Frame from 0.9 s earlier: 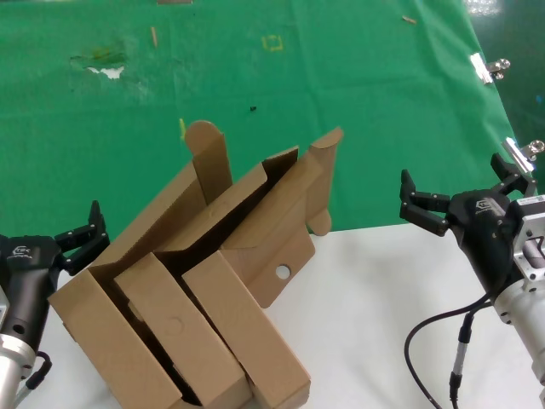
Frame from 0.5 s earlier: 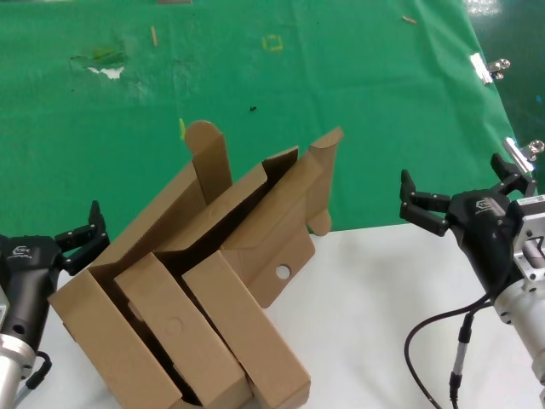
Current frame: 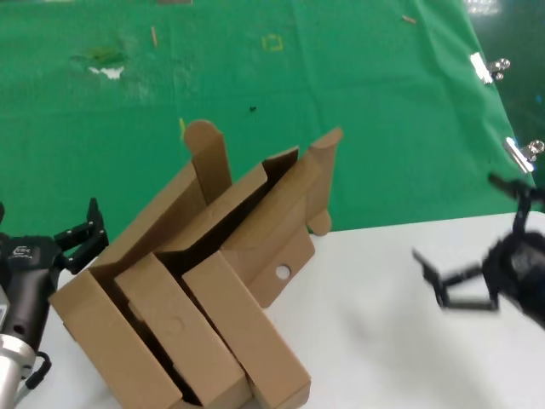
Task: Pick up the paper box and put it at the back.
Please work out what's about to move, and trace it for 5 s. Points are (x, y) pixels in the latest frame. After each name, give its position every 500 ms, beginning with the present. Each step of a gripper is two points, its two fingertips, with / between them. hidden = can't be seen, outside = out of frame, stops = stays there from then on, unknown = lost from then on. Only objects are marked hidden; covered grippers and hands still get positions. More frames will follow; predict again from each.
brown cardboard box with open lid: (261, 274) (261, 274) (261, 274) (261, 274) (263, 277) (311, 268) (418, 208) (493, 129) (451, 116) (418, 109) (405, 123)
robot's left gripper: outside/(91, 206) (10, 203)/(81, 201) (31, 197)/(64, 196) (42, 195)/(54, 195) stops
robot's right gripper: (417, 254)/(491, 181) outside/(413, 321) outside/(322, 345) outside/(291, 360) outside/(290, 394) outside/(287, 402) (374, 330)/(375, 324) (476, 197)/(477, 192) (446, 198)/(446, 194) (432, 200)/(431, 196) (420, 214)/(420, 210)

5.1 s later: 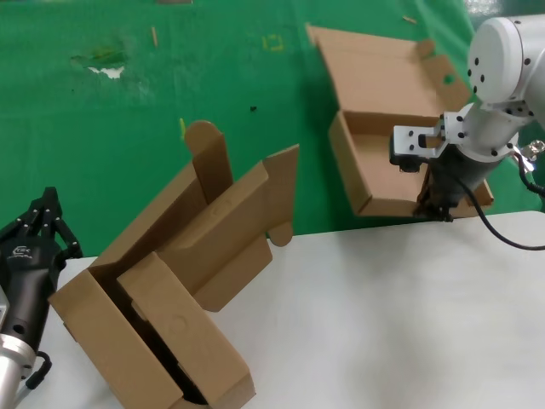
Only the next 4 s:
brown cardboard box with open lid: (402, 126) (378, 135) stops
robot's left gripper: (45, 195)/(51, 195) (45, 195)/(51, 195) (45, 195)/(51, 195) (45, 195)/(51, 195) (45, 195)/(51, 195) (40, 196)/(56, 195) (29, 197)/(66, 197) (6, 204)/(83, 202) outside/(91, 207)
robot's right gripper: (420, 216)/(419, 212) (396, 210)/(396, 200) (376, 219)/(378, 189) (340, 161)/(349, 101) (369, 98)/(401, 13) (336, 108)/(379, 24) (320, 115)/(377, 41) (328, 124)/(399, 68) (361, 143)/(442, 107)

